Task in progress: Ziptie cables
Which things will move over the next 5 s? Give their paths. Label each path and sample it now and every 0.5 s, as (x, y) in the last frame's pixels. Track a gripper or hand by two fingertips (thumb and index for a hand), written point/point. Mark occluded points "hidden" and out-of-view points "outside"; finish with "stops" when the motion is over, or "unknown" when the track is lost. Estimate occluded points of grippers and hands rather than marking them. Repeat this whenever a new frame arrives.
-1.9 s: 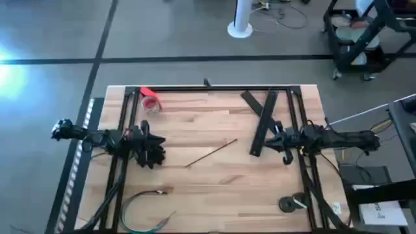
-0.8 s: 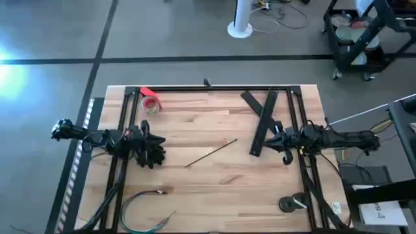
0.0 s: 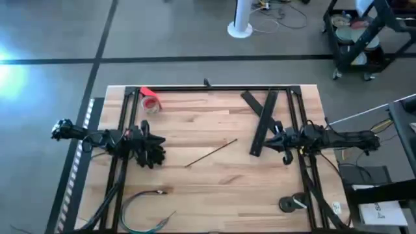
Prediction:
black zip tie: (211, 153) (211, 153) (211, 153) (211, 153) (211, 153) (211, 153) (211, 153) (211, 150) (223, 139) (234, 134) (235, 134)
left gripper: (166, 138)/(166, 140) (166, 138)/(166, 140) (166, 138)/(166, 140) (166, 138)/(166, 140) (166, 138)/(166, 140) (163, 135)/(163, 136) (164, 135)/(164, 137) (172, 140)/(172, 142) (185, 140)/(185, 143) (201, 140)/(200, 145) (201, 142)/(200, 150)
right gripper: (263, 143)/(263, 145) (263, 143)/(263, 145) (263, 143)/(263, 145) (258, 139)/(258, 143) (245, 134)/(245, 140) (236, 132)/(237, 141) (233, 137)/(233, 143) (232, 140)/(233, 143) (234, 133)/(234, 135) stops

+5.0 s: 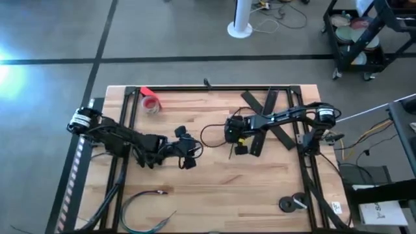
black zip tie: (235, 134) (235, 135) (233, 135) (232, 135) (225, 163) (224, 170) (224, 170) (216, 162) (212, 157) stops
left gripper: (201, 142)/(200, 150) (198, 142)/(197, 150) (199, 143)/(198, 150) (199, 143)/(198, 151) (200, 143)/(199, 151) (211, 139)/(213, 144) (220, 146)/(220, 148) (204, 142)/(205, 144) (190, 144)/(190, 147) (181, 156)/(178, 160) (169, 178)/(163, 183)
right gripper: (235, 131)/(235, 133) (235, 133)/(235, 135) (236, 126)/(236, 128) (238, 118)/(238, 120) (225, 139)/(226, 141) (219, 144)/(220, 147) (233, 143)/(234, 151) (230, 149)/(232, 158) (227, 153)/(228, 162) (221, 153)/(222, 162) (220, 149)/(219, 159)

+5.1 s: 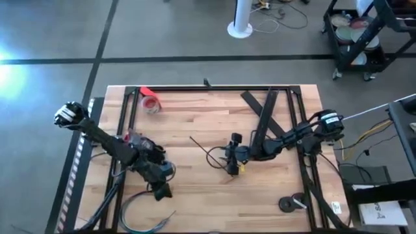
multicoloured cable bundle: (143, 213) (143, 213) (143, 213) (143, 213) (144, 212) (150, 208) (158, 203) (159, 203) stops
left gripper: (167, 183)/(160, 189) (170, 179)/(162, 188) (162, 188)/(156, 195) (161, 189)/(157, 194) (163, 187)/(162, 190) (181, 174)/(181, 176) (194, 167)/(194, 169) (193, 169)/(193, 170) (192, 170)/(192, 172) stops
right gripper: (220, 148)/(219, 158) (217, 146)/(217, 154) (217, 143)/(216, 152) (217, 144)/(216, 155) (215, 149)/(216, 160) (206, 160)/(208, 170) (195, 162)/(196, 172) (191, 165)/(193, 173) (187, 168)/(190, 174) (186, 171)/(187, 174) (187, 173)/(188, 175)

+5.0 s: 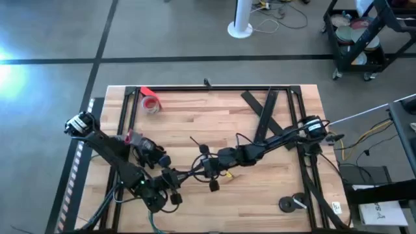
black zip tie: (212, 157) (212, 157) (212, 157) (210, 158) (206, 160) (202, 162) (202, 162) (202, 162) (202, 162) (203, 168) (201, 174)
multicoloured cable bundle: (161, 201) (179, 194) (194, 189) (203, 185) (203, 184) (202, 182) (204, 177) (205, 175) (205, 176) (204, 177) (207, 170)
left gripper: (194, 171)/(194, 174) (190, 158)/(192, 163) (200, 148)/(201, 153) (203, 144)/(204, 147) (196, 148)/(197, 151) (190, 151)/(190, 153) (190, 151)/(190, 153) (190, 151)/(190, 153) (190, 151)/(190, 153) (192, 161)/(192, 162) (187, 167)/(187, 169)
right gripper: (187, 173)/(188, 175) (213, 163)/(214, 165) (226, 156)/(227, 158) (233, 151)/(233, 153) (229, 148)/(229, 150) (225, 144)/(225, 146) (225, 138)/(225, 140) (227, 136)/(227, 138) (233, 142)/(234, 144) (213, 149)/(214, 151) (217, 144)/(218, 146)

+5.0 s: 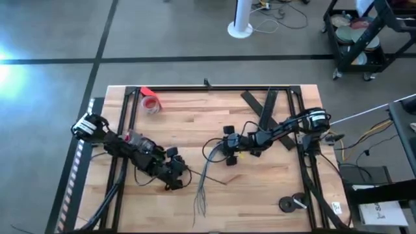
black zip tie: (201, 174) (201, 174) (202, 173) (203, 173) (205, 173) (209, 175) (210, 176) (208, 173) stops
left gripper: (187, 167)/(187, 169) (187, 168)/(187, 170) (189, 165)/(188, 167) (191, 161)/(191, 163) (194, 160)/(194, 162) (198, 162)/(197, 164) (200, 164)/(199, 166) (191, 156)/(190, 160) (179, 154)/(178, 158) (174, 155)/(173, 159) (173, 157)/(171, 161)
right gripper: (217, 144)/(218, 146) (220, 154)/(223, 160) (220, 168)/(224, 173) (219, 182)/(224, 186) (219, 187)/(224, 191) (218, 186)/(224, 191) (218, 185)/(223, 189) (212, 170)/(215, 175) (196, 157)/(197, 165) (187, 153)/(188, 161) (185, 154)/(185, 160)

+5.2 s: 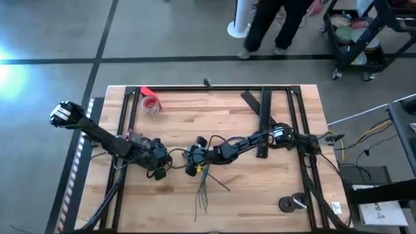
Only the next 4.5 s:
left gripper: (172, 158)/(171, 162) (176, 158)/(174, 161) (177, 158)/(177, 160) (179, 160)/(178, 162) (180, 161)/(180, 164) stops
right gripper: (184, 155)/(185, 160) (182, 156)/(183, 159) (180, 160)/(180, 162) (180, 160)/(180, 162) (179, 160)/(179, 162) (179, 161)/(179, 162) (179, 161)/(179, 163) (180, 162)/(180, 164) stops
human hand: (308, 12)/(309, 16) (279, 19)/(281, 23) (210, 32)/(213, 36) (162, 27)/(166, 31) (113, 22)/(118, 26) (79, 14)/(84, 18) (70, 7)/(75, 10) outside outside outside

